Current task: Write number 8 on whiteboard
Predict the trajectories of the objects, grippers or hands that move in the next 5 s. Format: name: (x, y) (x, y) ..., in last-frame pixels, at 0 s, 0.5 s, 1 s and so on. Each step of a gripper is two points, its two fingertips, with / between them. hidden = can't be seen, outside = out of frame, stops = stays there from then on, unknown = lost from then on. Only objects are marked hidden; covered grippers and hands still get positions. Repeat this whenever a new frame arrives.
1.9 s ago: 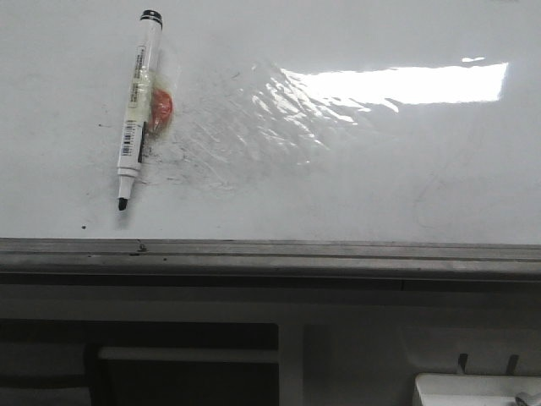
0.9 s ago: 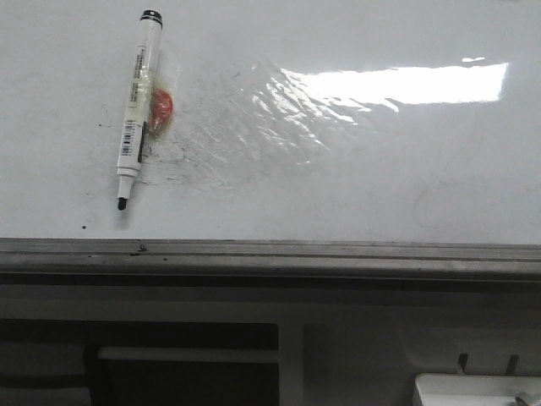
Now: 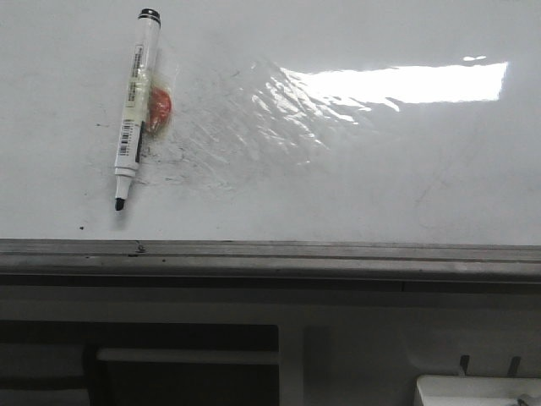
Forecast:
white marker with taped red magnet: (141, 108) (141, 108) (141, 108) (141, 108) (145, 118) (229, 25) (236, 13) (232, 10) (304, 9) (376, 8) (416, 10)
left gripper: outside outside (96, 98)/(51, 120) (142, 144)/(91, 159) (138, 192)/(101, 190) (213, 173)/(182, 152) (226, 167)/(194, 148) (226, 145)/(194, 127) outside outside outside
right gripper: outside outside outside outside outside outside (254, 0)/(342, 4) (178, 0)/(262, 4) outside outside outside

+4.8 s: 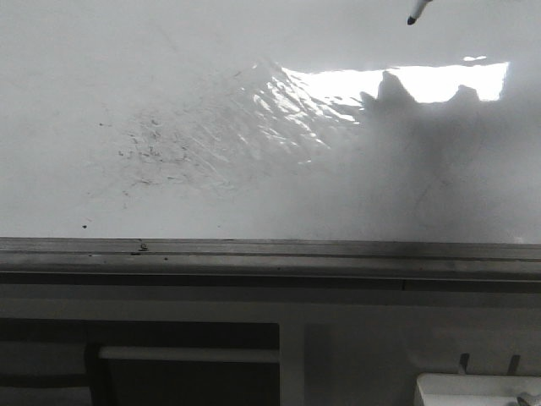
white marker with taped red magnet: (419, 7) (410, 15) (402, 24) (470, 36) (464, 21) hidden hidden (292, 38) (290, 40) (288, 41) (285, 39)
left gripper: outside outside outside outside outside outside (6, 47)/(0, 55) (157, 108)/(127, 106) (287, 172)/(251, 147) (327, 201)/(305, 158) (323, 194)/(299, 163)
right gripper: outside outside (376, 19)/(414, 21) (444, 31)/(479, 32) (442, 13)/(476, 13) outside outside (228, 41)/(283, 30) (226, 42)/(283, 31) (219, 41)/(281, 30) (201, 30)/(275, 17)

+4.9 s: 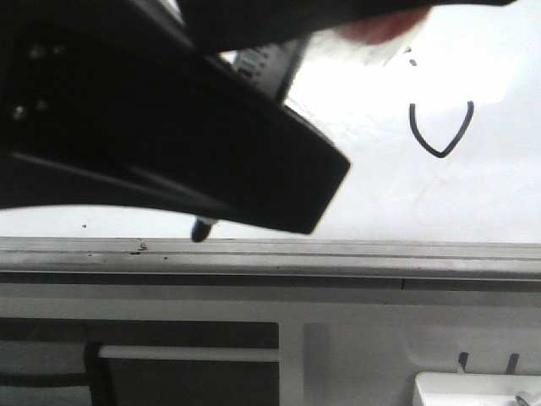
white marker with taped red magnet: (292, 38) (256, 44) (221, 50) (257, 55) (285, 54) (285, 68) (283, 91) stops
left gripper: (332, 198)/(309, 165) (288, 180)/(259, 156) (243, 163)/(210, 147) (269, 148)/(234, 136) (295, 140)/(260, 129) (298, 134)/(259, 127) (298, 99)/(229, 104) (298, 55)/(193, 69) outside outside outside

